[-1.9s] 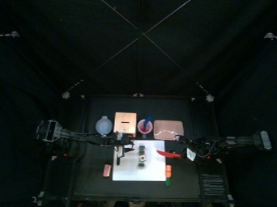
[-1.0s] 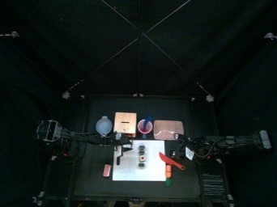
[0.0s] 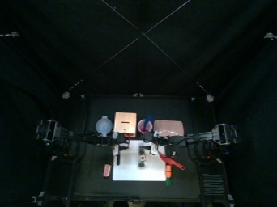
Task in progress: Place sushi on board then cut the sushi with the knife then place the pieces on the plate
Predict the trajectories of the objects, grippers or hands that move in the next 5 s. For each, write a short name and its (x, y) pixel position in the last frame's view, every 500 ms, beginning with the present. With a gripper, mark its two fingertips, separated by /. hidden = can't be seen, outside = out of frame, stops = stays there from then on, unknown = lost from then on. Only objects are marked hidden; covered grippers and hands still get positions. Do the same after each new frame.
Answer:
dark green sushi piece: (142, 148) (142, 148) (142, 148) (147, 146) (157, 136) (160, 131) hidden (160, 131) stops
sushi piece with green centre: (142, 153) (142, 153) (142, 153) (142, 153) (142, 153) (142, 153) (142, 153) (142, 153) (144, 151) (147, 149) (150, 146)
right gripper: (144, 148)/(145, 142) (142, 151)/(142, 144) (141, 150)/(142, 146) (145, 147)/(146, 143) (155, 138)/(157, 134) (158, 134)/(160, 129) (153, 140)/(156, 135) (145, 150)/(147, 145) (143, 153)/(144, 148) (145, 151)/(146, 146) (148, 148)/(149, 144)

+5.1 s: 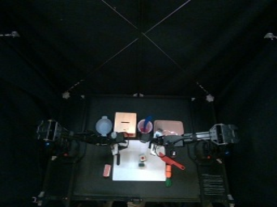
sushi piece with green centre: (150, 146) (166, 134) hidden hidden (167, 132) stops
sushi piece with red centre: (142, 158) (142, 158) (142, 158) (142, 158) (142, 158) (142, 158) (142, 158) (141, 159) (146, 155) (159, 144) (173, 134)
right gripper: (148, 148)/(150, 143) (164, 137)/(167, 132) (159, 138)/(162, 132) (154, 139)/(157, 133) (149, 154)/(150, 147) (143, 160)/(144, 152) (141, 162)/(141, 154) (141, 162)/(141, 156) (145, 157)/(146, 152) (157, 147)/(159, 142) (171, 136)/(174, 132)

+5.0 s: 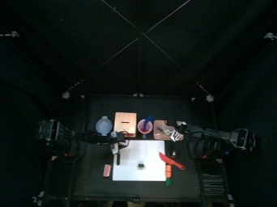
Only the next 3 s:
dark green sushi piece: (141, 166) (141, 166) (141, 166) (141, 166) (141, 166) (145, 162) (157, 146)
right gripper: (171, 136)/(174, 132) (171, 137)/(175, 131) (155, 156)/(157, 149) (144, 163)/(145, 156) (140, 167)/(141, 161) (144, 164)/(144, 159) (156, 148)/(157, 144)

